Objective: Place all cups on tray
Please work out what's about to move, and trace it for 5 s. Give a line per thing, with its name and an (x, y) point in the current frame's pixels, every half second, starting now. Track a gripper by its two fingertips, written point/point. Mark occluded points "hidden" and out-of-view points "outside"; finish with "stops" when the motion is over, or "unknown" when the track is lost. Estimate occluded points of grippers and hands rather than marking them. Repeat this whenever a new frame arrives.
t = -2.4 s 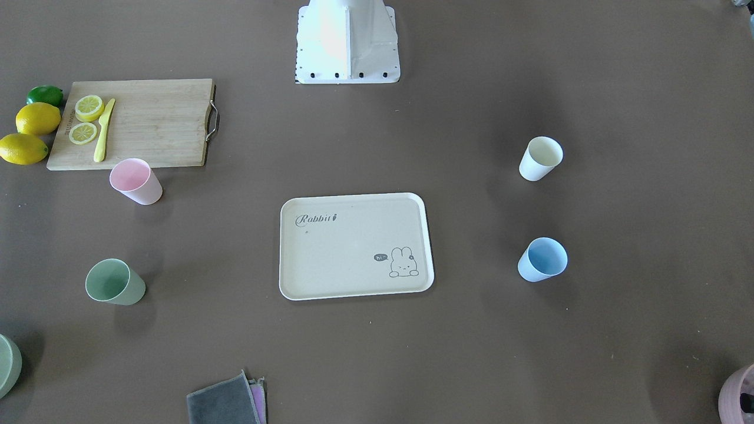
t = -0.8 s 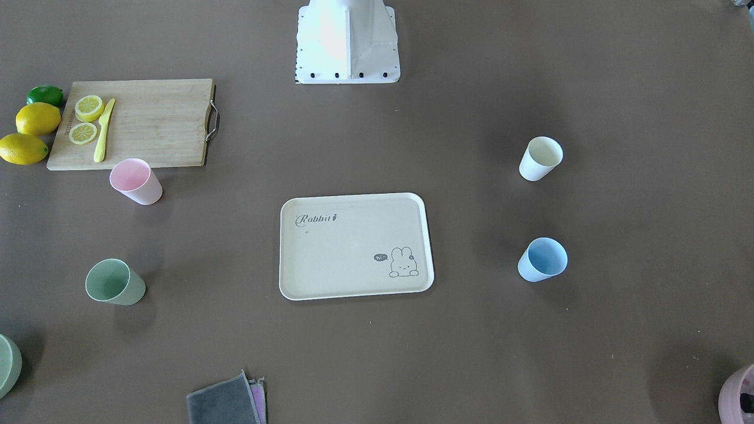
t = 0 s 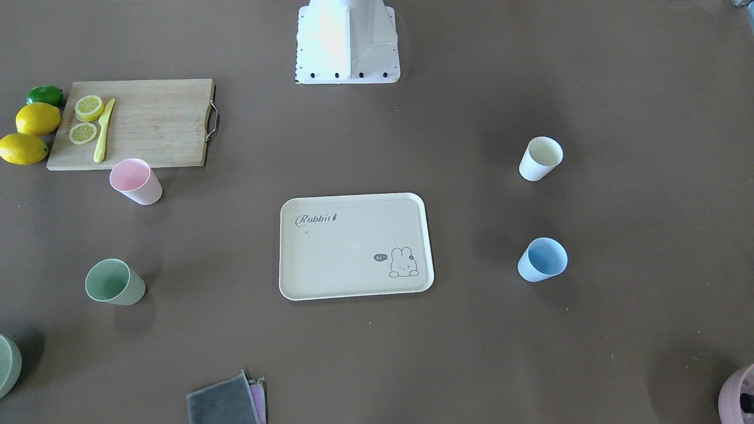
pink cup: (135, 181) (135, 181) (135, 181) (139, 180) (143, 179) (149, 178) (212, 203) (258, 216) (302, 227) stops
robot's left gripper: outside outside outside outside outside outside/(730, 158) (706, 166)/(665, 166) (642, 165)/(604, 166) (608, 164)/(571, 164) (575, 163)/(541, 161) (563, 163)/(544, 162)
robot's right gripper: outside (77, 192)/(29, 209) (110, 184)/(67, 201) (126, 181)/(88, 196) (126, 185)/(107, 192) (133, 183)/(132, 184) (193, 207)/(191, 208) (269, 224)/(268, 224) (287, 224)/(283, 225) (296, 226)/(265, 233) (296, 227)/(251, 237)

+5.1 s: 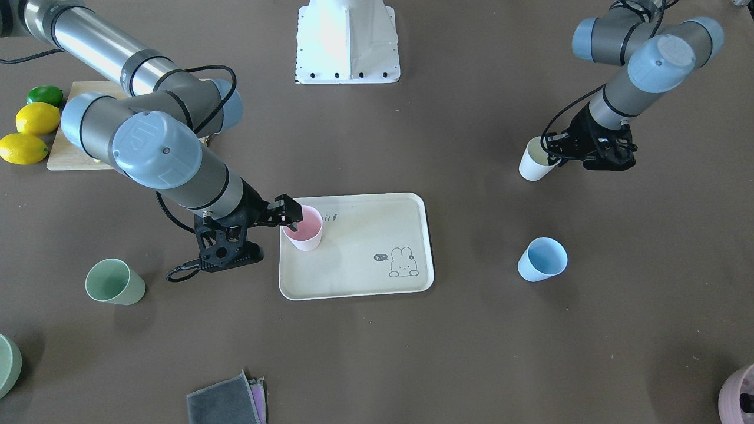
green cup: (114, 283) (114, 283) (114, 283) (114, 283) (114, 283) (114, 283) (121, 286) (178, 274) (240, 262) (293, 251) (300, 250)
cream cup: (541, 158) (497, 180) (455, 201) (436, 208) (417, 215) (398, 221) stops
robot's left gripper: (561, 163)/(545, 163) (533, 170)/(533, 170) (469, 202)/(468, 202) (429, 217)/(428, 217) (416, 221)/(408, 222) (432, 213)/(395, 219) (541, 219)/(495, 221) (599, 258)/(555, 261) (595, 266)/(558, 269) (583, 258)/(548, 260) (567, 258)/(551, 259)
robot's right gripper: (293, 228)/(248, 239) (222, 258)/(173, 271) (107, 291)/(56, 305) (84, 280)/(36, 293) (100, 278)/(53, 291) (100, 281)/(70, 289) (101, 288)/(99, 288) (187, 285)/(186, 285) (260, 262)/(259, 262) (279, 253)/(278, 254) (284, 251)/(283, 251)

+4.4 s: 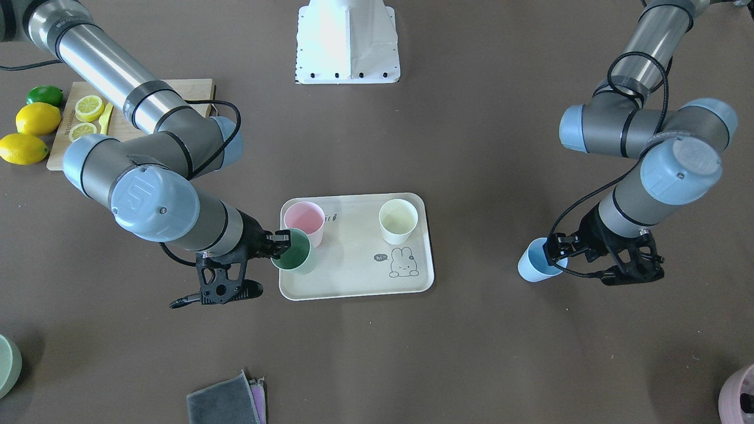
blue cup: (542, 259) (535, 261) (509, 262) (448, 261) (411, 260) stops
robot's left gripper: (585, 259)/(549, 261) (572, 257)/(550, 259) (525, 266)/(524, 266) (455, 268)/(454, 268) (417, 253)/(416, 253) (475, 258)/(448, 263) (614, 234)/(567, 233) outside/(703, 199) outside/(736, 170) outside/(735, 167) outside/(735, 164)
robot's right gripper: (278, 254)/(276, 254) (284, 251)/(282, 252) (289, 254)/(285, 254) (277, 267)/(242, 272) (237, 276)/(190, 285) (217, 279)/(169, 288) (136, 297)/(85, 308) (15, 298)/outside outside outside outside

